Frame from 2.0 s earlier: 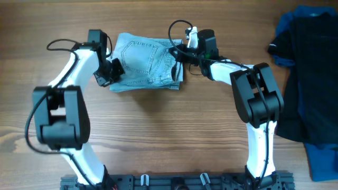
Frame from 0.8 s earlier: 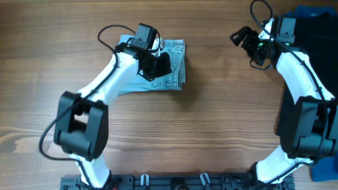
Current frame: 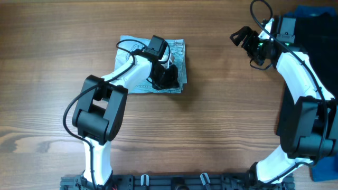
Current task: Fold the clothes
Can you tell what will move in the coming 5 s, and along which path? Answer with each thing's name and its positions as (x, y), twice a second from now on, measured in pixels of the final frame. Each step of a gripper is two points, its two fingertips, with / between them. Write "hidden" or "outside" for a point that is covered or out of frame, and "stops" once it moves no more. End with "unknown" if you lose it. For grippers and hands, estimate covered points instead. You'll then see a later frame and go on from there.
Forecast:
folded light blue denim shorts: (151, 65) (150, 66) (148, 66) (140, 68) (125, 73) (123, 73) (123, 73) (124, 72) (101, 52) (88, 46) (85, 48)
robot's left gripper: (179, 85)/(179, 85) (183, 66)/(183, 66) (180, 64)/(180, 64) (151, 95)/(152, 95) (98, 83)/(115, 79) (86, 93)/(109, 83) (102, 99)/(116, 92) (111, 95)/(112, 94) (85, 58)/(87, 58) (45, 61)/(70, 56) (93, 55)/(93, 55)

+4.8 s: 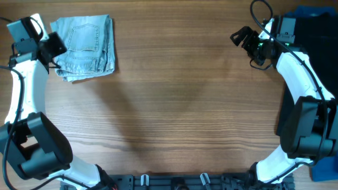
folded light blue denim shorts: (85, 47) (85, 48) (84, 55) stops
robot's left gripper: (59, 43)/(59, 43) (105, 62)/(105, 62) (103, 72)/(103, 72) (57, 58)/(58, 57) (56, 56)/(56, 56) (118, 37)/(128, 34) (108, 41)/(134, 33) stops
robot's right gripper: (232, 37)/(248, 51) (232, 37)/(248, 51) (232, 37)/(248, 51) (232, 37)/(248, 51) (232, 37)/(248, 51) (232, 37)/(248, 51) (232, 37)/(248, 51) (260, 14)/(282, 23) (266, 82)/(291, 87) (255, 91)/(278, 94) (240, 98)/(269, 95)

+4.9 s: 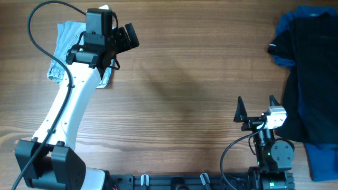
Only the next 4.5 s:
robot's left gripper: (108, 41)/(133, 33) (108, 41)/(133, 33) (108, 41)/(133, 33) (88, 63)/(118, 55) (98, 103)/(122, 101) (96, 103)/(119, 100) (84, 105)/(107, 98) (91, 103)/(115, 100) (91, 100)/(119, 102) (91, 100)/(119, 102)

